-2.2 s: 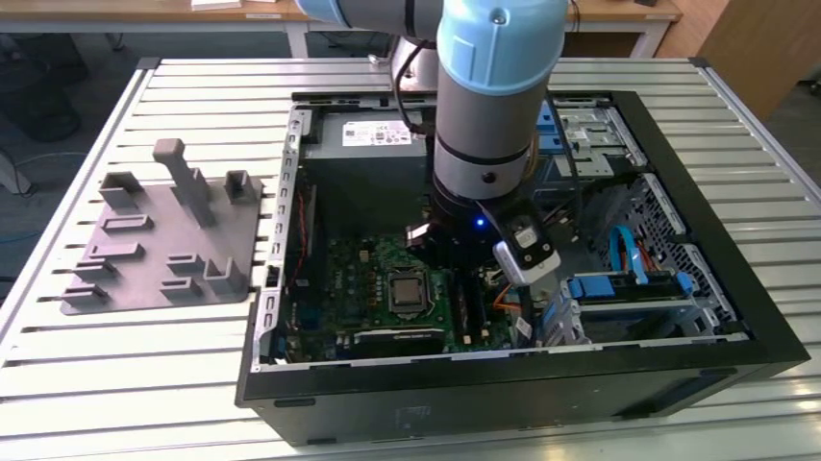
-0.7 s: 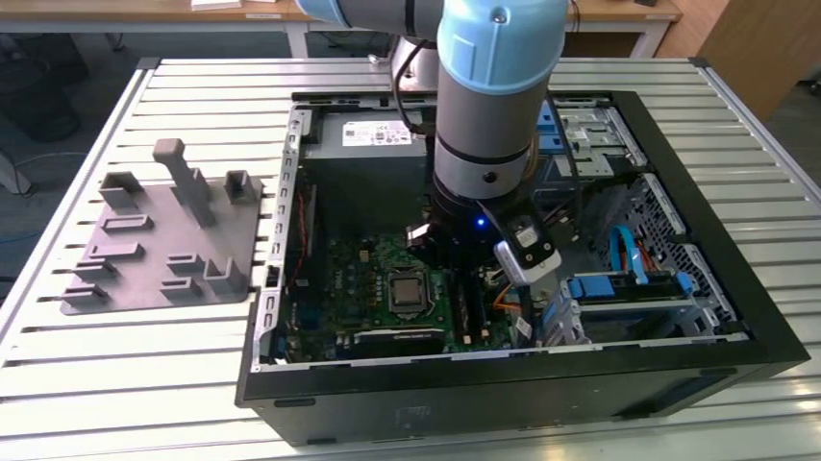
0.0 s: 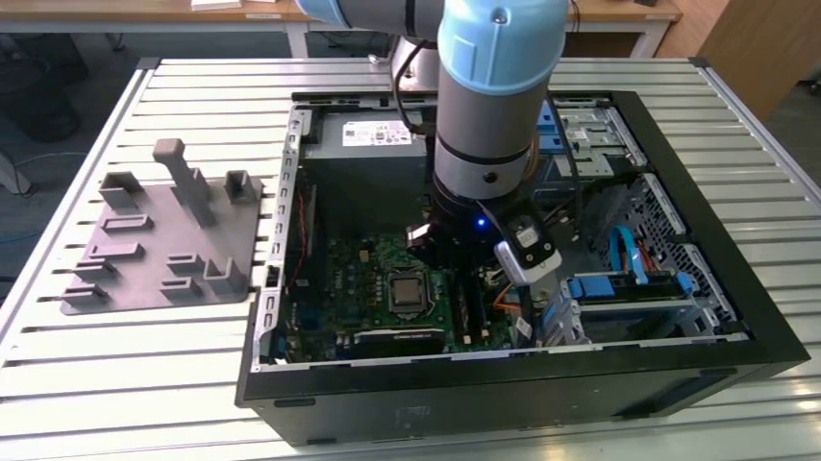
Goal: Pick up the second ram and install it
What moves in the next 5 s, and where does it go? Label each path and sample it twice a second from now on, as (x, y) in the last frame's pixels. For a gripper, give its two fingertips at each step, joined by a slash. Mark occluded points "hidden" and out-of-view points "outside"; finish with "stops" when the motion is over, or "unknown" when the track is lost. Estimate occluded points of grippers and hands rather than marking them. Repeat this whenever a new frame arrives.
gripper: (462, 281)/(459, 281) (462, 281)/(459, 282) (462, 282)/(459, 283) (462, 282)/(459, 283) (463, 282)/(457, 283) (467, 275)/(457, 276) (469, 265)/(460, 265) (466, 259)/(466, 259) stops

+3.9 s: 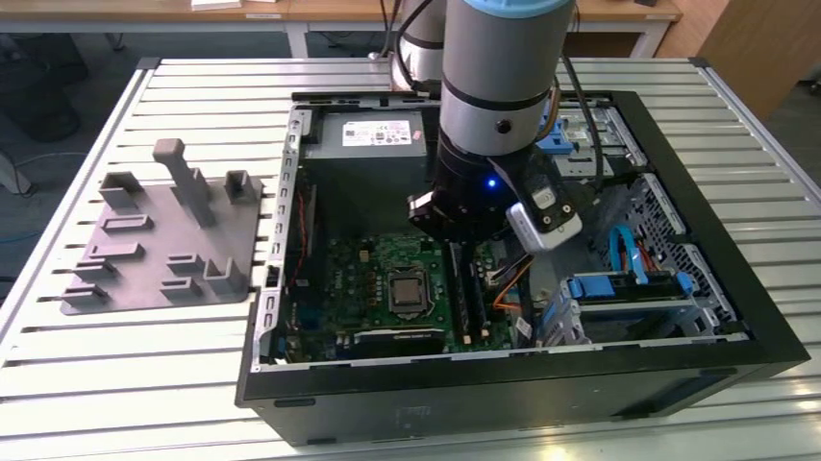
gripper: (466, 259)/(466, 259) (466, 259)/(466, 259) (466, 259)/(466, 259) (464, 256)/(464, 256) (461, 247)/(461, 247) (458, 238)/(458, 238) (456, 239)/(456, 239) (455, 243)/(455, 243) (455, 245)/(455, 245) (456, 240)/(456, 240) (457, 248)/(457, 248)

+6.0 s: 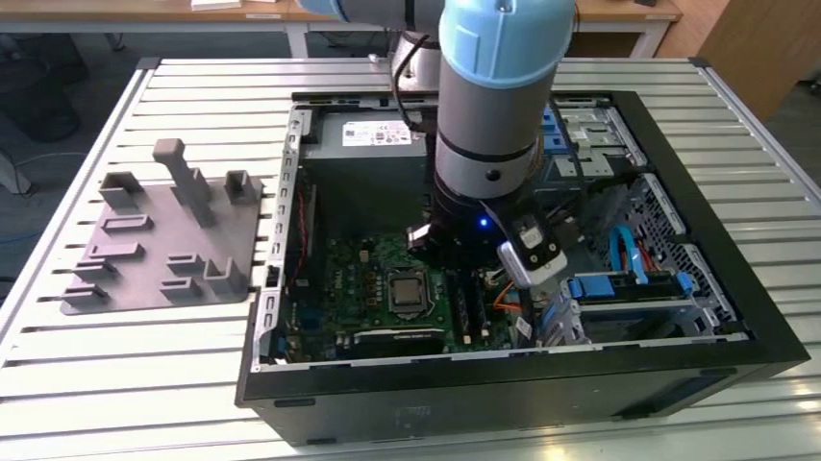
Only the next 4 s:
gripper: (461, 280)/(461, 281) (464, 297)/(463, 297) (464, 306)/(464, 306) (465, 309)/(465, 309) (467, 302)/(467, 302) (466, 291)/(466, 291) (463, 275)/(463, 275) (462, 268)/(462, 268) (464, 262)/(463, 262)

